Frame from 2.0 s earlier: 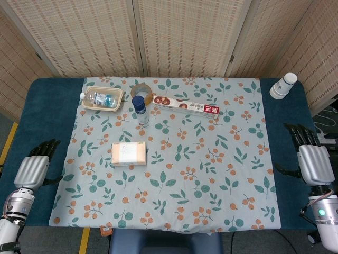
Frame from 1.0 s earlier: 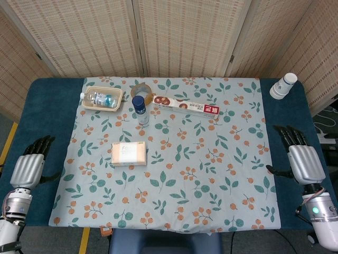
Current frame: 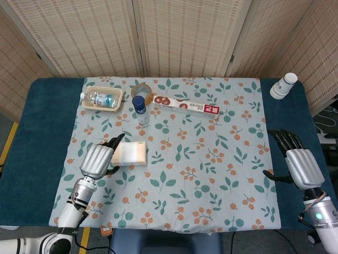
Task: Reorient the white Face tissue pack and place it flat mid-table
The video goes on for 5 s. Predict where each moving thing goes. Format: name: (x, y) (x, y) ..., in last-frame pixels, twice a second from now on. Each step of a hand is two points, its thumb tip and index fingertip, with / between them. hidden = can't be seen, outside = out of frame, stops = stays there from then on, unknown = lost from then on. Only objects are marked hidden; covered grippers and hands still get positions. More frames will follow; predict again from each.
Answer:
white Face tissue pack: (129, 154) (129, 154) (129, 154) (129, 154) (129, 154) (128, 153) (128, 150) (122, 143) (113, 130) (100, 128) (105, 139)
left robot hand: (118, 167)/(125, 134) (135, 161)/(145, 132) (140, 166)/(153, 138) (143, 164)/(155, 135) (142, 165)/(153, 137) (139, 164)/(148, 138) (137, 161)/(146, 137) (130, 153)/(135, 128) (119, 142)/(115, 116) (106, 138)/(91, 116) (109, 146)/(95, 127)
right robot hand: (263, 171)/(267, 130) (267, 170)/(273, 129) (268, 171)/(273, 130) (268, 169)/(274, 128) (268, 168)/(274, 127) (269, 167)/(275, 126) (268, 168)/(274, 127) (268, 168)/(273, 127) (265, 169)/(269, 129) stops

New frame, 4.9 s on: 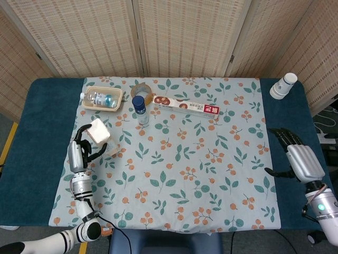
white Face tissue pack: (102, 137) (116, 147) (119, 150) (121, 153) (121, 156) stops
left robot hand: (106, 144)/(91, 125) (119, 154)/(107, 134) (121, 157)/(110, 137) (122, 161)/(112, 140) (123, 164)/(112, 143) (122, 167)/(108, 141) (120, 171)/(105, 139) (114, 174)/(102, 140) (103, 174)/(97, 140) (104, 176)/(106, 140) (119, 171)/(127, 135)
right robot hand: (265, 169)/(268, 129) (263, 169)/(265, 130) (262, 169)/(263, 130) (261, 170)/(262, 131) (260, 170)/(261, 132) (261, 170)/(262, 132) (262, 170)/(264, 131) (264, 170)/(267, 130) (266, 170)/(270, 130) stops

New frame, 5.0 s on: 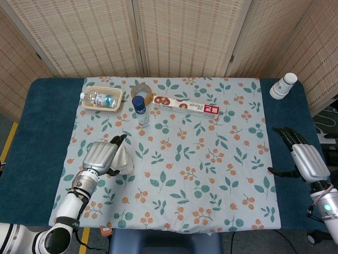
white Face tissue pack: (121, 158) (121, 158) (121, 158) (121, 158) (121, 158) (121, 159) (127, 148) (128, 134) (136, 140) (143, 148) (148, 153)
left robot hand: (119, 171)/(127, 135) (120, 170)/(128, 136) (120, 170)/(128, 136) (120, 170)/(128, 137) (119, 171)/(125, 140) (120, 170)/(126, 143) (125, 159)/(128, 135) (124, 147)/(120, 123) (129, 154)/(124, 131) (135, 163)/(131, 140) (140, 166)/(137, 144)
right robot hand: (268, 168)/(272, 128) (268, 168)/(272, 128) (267, 169)/(271, 129) (267, 169)/(271, 128) (267, 169)/(270, 129) (267, 169)/(270, 129) (266, 169)/(269, 129) (264, 169)/(266, 130) stops

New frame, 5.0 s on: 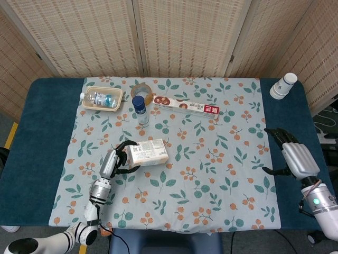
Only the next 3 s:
white Face tissue pack: (148, 153) (148, 155) (148, 157) (148, 160) (145, 161) stops
left robot hand: (140, 166)/(137, 144) (140, 167)/(138, 146) (139, 169)/(138, 148) (138, 172)/(134, 142) (130, 170)/(125, 135) (109, 155)/(103, 122) (70, 158)/(70, 142)

